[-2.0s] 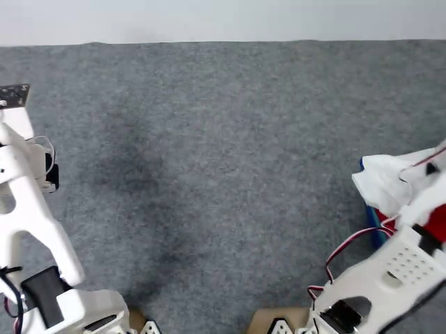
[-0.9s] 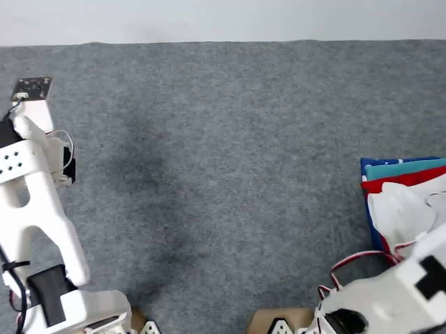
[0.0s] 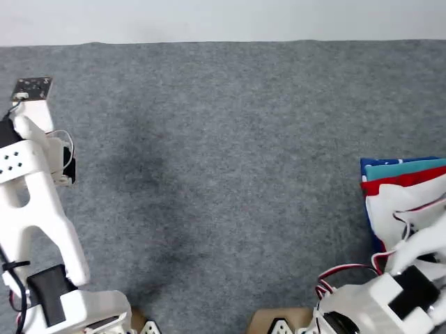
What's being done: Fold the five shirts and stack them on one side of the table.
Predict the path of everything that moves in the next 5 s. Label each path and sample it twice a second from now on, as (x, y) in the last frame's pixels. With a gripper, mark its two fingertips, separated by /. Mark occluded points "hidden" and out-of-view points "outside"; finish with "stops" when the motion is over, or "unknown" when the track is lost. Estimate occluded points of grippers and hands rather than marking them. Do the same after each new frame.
right gripper: (424, 235)/(432, 235) (418, 240)/(436, 244) outside outside outside outside outside (426, 213)/(435, 215) (427, 213)/(436, 215) (420, 198)/(435, 201) (413, 188)/(433, 194)

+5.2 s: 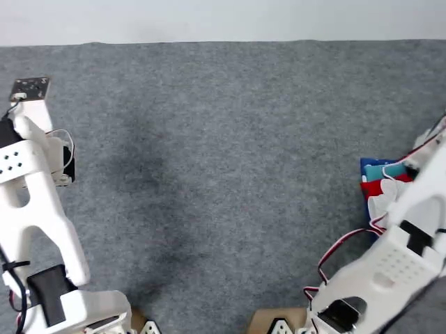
dark olive shirt: hidden hidden hidden hidden hidden hidden hidden hidden (45, 154) (45, 168) (45, 168)
left gripper: (71, 177)/(67, 178) (71, 177)/(67, 178) (70, 174)/(66, 175) (39, 181)/(35, 182) outside outside outside outside (59, 127)/(54, 125) (125, 87)/(94, 77) (45, 143)/(19, 143)
right gripper: (410, 186)/(431, 193) (393, 196)/(412, 203) (384, 192)/(399, 199) (370, 206)/(381, 211) (368, 230)/(375, 234) (367, 246)/(374, 249) stops

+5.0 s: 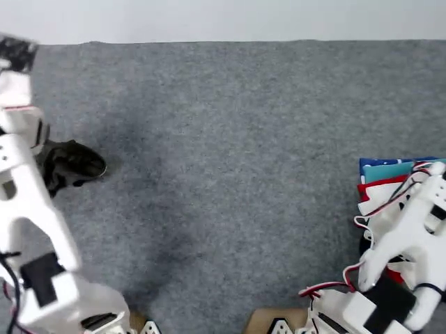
dark olive shirt: (45, 168) (45, 168) (46, 170) (46, 171) (42, 165) (83, 147) (180, 150) (203, 153) stops
left gripper: (45, 143)/(19, 143) (40, 169)/(19, 166) (46, 170)/(32, 167) (51, 170)/(44, 168) (50, 144)/(46, 143) (111, 86)/(106, 84) (207, 97)/(202, 94) (199, 90)/(178, 82) (116, 90)/(98, 87) (38, 127)/(31, 128) (25, 139)/(19, 141)
right gripper: (365, 249)/(371, 252) (365, 249)/(371, 252) (358, 253)/(364, 255) (350, 256)/(356, 259) (347, 257)/(353, 260) (347, 257)/(353, 260) (347, 257)/(353, 260) (333, 249)/(340, 251) (286, 221)/(295, 218) (242, 217)/(256, 203) (225, 221)/(242, 202)

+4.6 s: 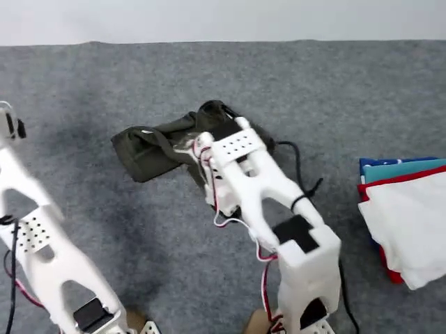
dark olive shirt: (203, 153) (203, 153) (203, 153) (203, 150) (215, 140) (230, 154) (233, 159) stops
left gripper: (24, 136)/(18, 138) (25, 140)/(19, 142) (25, 141)/(19, 143) (26, 138)/(21, 140) (32, 127)/(26, 129) (57, 123)/(47, 124) (151, 152)/(129, 143) (169, 154)/(143, 143) (173, 150)/(157, 142) (161, 136)/(144, 129) (149, 121)/(131, 115)
right gripper: (233, 217)/(249, 202) (222, 222)/(240, 202) (228, 212)/(238, 199) (228, 194)/(233, 189) (249, 147)/(255, 141) (311, 97)/(334, 82) (326, 90)/(352, 73) (326, 132)/(348, 115) (326, 138)/(347, 120) (323, 144)/(344, 126) (320, 150)/(342, 132)

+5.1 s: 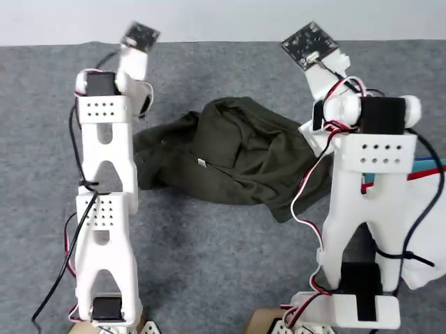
dark olive shirt: (233, 157) (233, 157) (233, 155) (233, 152) (233, 148) (233, 150) (233, 149) (233, 146) (233, 134) (233, 122) (197, 137)
left gripper: (147, 118)/(129, 113) (161, 143)/(145, 134) (167, 153)/(154, 144) (160, 141)/(151, 135) (153, 129)/(148, 127) (153, 134)/(148, 131) (153, 134)/(148, 131) (153, 125)/(148, 122) (154, 84)/(148, 81) (154, 42)/(147, 39) (121, 26)/(111, 24)
right gripper: (319, 152)/(341, 134) (318, 156)/(340, 138) (307, 164)/(329, 146) (282, 179)/(304, 160) (256, 193)/(279, 174) (251, 197)/(273, 180) (251, 193)/(270, 178) (260, 176)/(271, 166) (299, 143)/(309, 136) (339, 110)/(348, 105) (401, 127)/(408, 123)

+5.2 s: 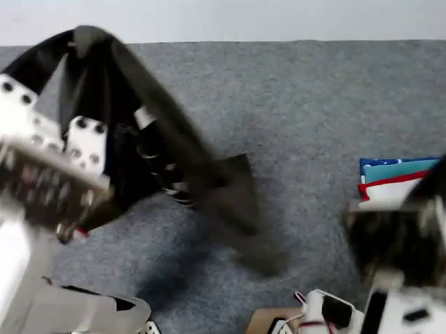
dark olive shirt: (160, 160) (143, 164) (170, 172) (168, 184) (163, 192) (161, 193) (160, 193) (165, 188) (169, 184) (168, 189) (171, 188)
left gripper: (86, 35)/(75, 33) (87, 43)/(78, 41) (149, 65)/(142, 62) (101, 124)/(96, 120) (72, 160)/(68, 156) (70, 167)/(66, 164) (71, 168)/(67, 164) (78, 153)/(74, 149) (86, 146)/(82, 142) (91, 160)/(87, 156) (102, 166)/(98, 161)
right gripper: (439, 164)/(445, 159) (439, 177)/(445, 173) (366, 224)/(388, 211) (296, 211)/(321, 194) (238, 180)/(261, 163) (207, 176)/(225, 163) (193, 181)/(201, 175) (204, 155)/(210, 151) (210, 136)/(214, 131) (201, 148)/(220, 134) (207, 143)/(226, 129)

